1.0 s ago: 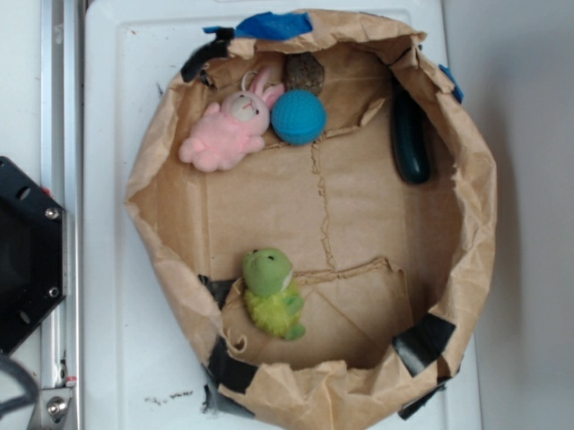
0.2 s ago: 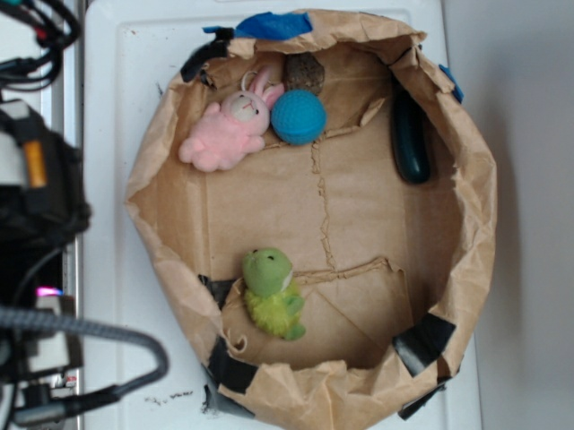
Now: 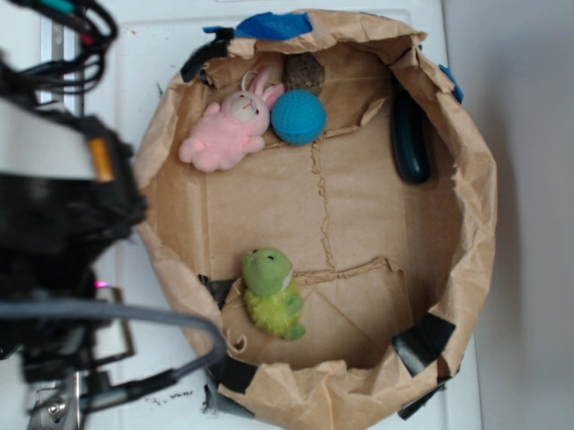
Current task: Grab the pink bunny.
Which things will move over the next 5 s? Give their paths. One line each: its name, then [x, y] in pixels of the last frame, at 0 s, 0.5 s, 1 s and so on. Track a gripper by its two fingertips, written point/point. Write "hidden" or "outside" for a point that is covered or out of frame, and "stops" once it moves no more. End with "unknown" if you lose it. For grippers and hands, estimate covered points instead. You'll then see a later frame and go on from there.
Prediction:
robot's right gripper: [81, 200]/[102, 336] [186, 193]/[207, 315] [206, 187]/[238, 293] [200, 185]/[238, 285] [200, 185]/[238, 285] [262, 161]/[308, 252] [278, 154]/[335, 225] [230, 159]/[284, 223] [235, 141]/[287, 207] [234, 141]/[286, 207] [225, 117]/[278, 182]

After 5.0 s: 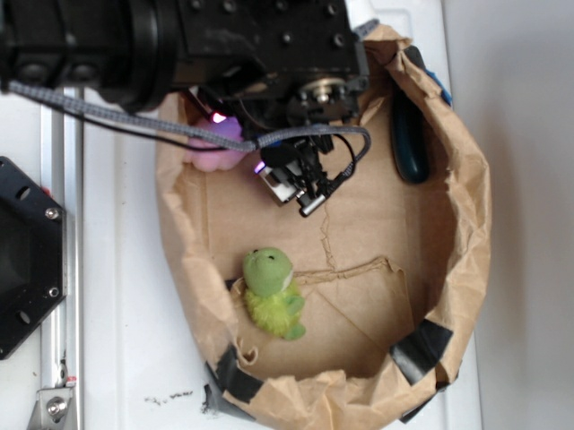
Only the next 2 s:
blue ball: hidden [298, 118] [300, 123] [306, 128] [313, 133]
robot's right gripper: [225, 117]/[278, 182] [215, 116]/[266, 179] [226, 126]/[269, 188] [241, 135]/[275, 181] [248, 138]/[277, 177]

